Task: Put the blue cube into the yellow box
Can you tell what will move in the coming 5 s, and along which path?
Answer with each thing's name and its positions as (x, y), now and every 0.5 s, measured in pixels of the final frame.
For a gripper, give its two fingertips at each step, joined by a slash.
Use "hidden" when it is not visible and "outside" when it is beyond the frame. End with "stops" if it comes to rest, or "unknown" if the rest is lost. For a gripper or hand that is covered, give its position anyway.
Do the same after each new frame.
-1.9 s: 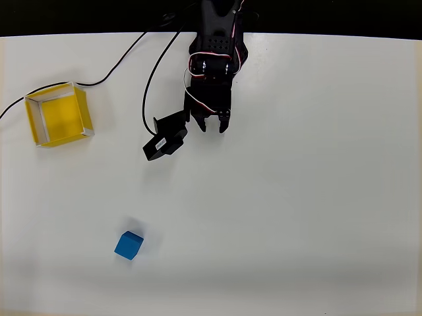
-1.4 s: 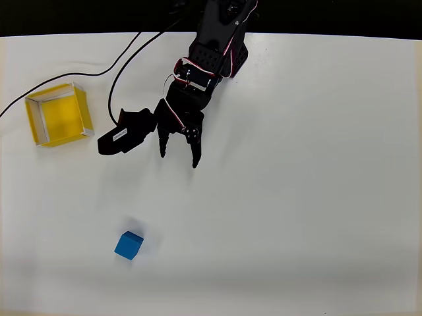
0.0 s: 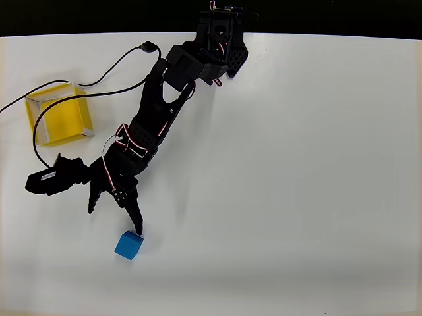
blue cube: (129, 246) (129, 246) (129, 246) (129, 246) (129, 246) (117, 221) (103, 190) (89, 154) (75, 118) (65, 106) (54, 106)
gripper: (93, 211)/(131, 241) (99, 233)/(138, 258) (110, 242)/(148, 265) (115, 247)/(143, 263) (119, 249)/(134, 257) (119, 243)/(134, 250) (93, 203)/(109, 214) (78, 151)/(91, 166) (71, 110)/(79, 126) (60, 101)/(66, 117) (50, 103)/(56, 119)

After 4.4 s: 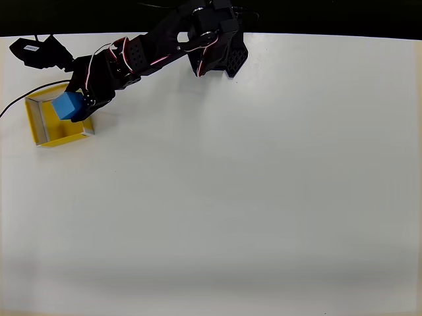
blue cube: (68, 106) (54, 106) (54, 108) (54, 110) stops
gripper: (63, 101)/(70, 118) (51, 101)/(57, 118) (53, 104)/(58, 119) (44, 106)/(49, 123) (42, 107)/(49, 129) (40, 113)/(45, 127) (84, 135)/(84, 135) (148, 167)/(148, 167) (193, 150)/(193, 150) (205, 137)/(205, 137) (205, 122)/(205, 122)

